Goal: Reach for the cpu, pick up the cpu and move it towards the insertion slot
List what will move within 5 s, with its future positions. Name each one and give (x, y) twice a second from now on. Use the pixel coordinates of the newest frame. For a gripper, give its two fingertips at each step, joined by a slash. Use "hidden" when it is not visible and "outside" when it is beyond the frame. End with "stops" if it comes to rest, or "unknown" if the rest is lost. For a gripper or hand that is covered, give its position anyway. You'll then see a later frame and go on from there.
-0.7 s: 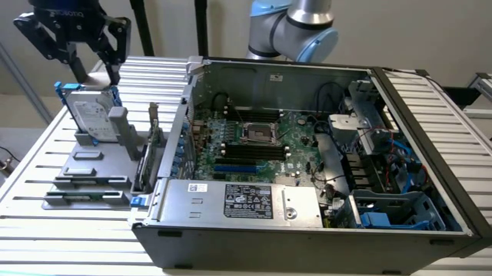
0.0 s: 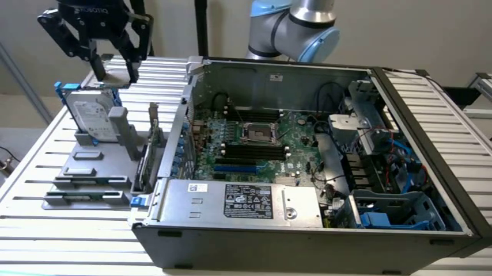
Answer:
silver CPU chip: (117, 79) (131, 79) (145, 79) (159, 79) (174, 79) (188, 79) (203, 79) (217, 79) (232, 80) (246, 79) (259, 79)
gripper: (133, 79)/(103, 78) (147, 78)/(117, 77) (160, 78)/(132, 77) (175, 78)/(146, 77) (189, 78)/(160, 77) (203, 79)/(175, 77) (217, 79)/(189, 78) (231, 79)/(203, 78) (244, 80)/(217, 79) (258, 80)/(231, 79) (271, 80)/(245, 79)

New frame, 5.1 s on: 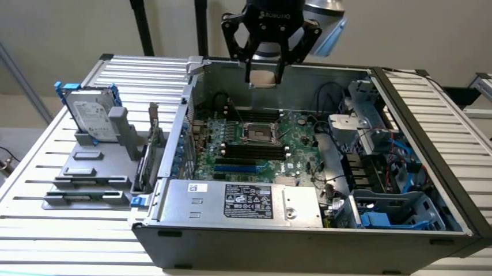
silver CPU chip: (262, 79) (268, 75) (270, 73) (271, 71) (271, 70) stops
gripper: (274, 80)/(247, 79) (280, 76)/(254, 75) (281, 74)/(256, 73) (282, 72)/(257, 71) (282, 70)/(258, 69) stops

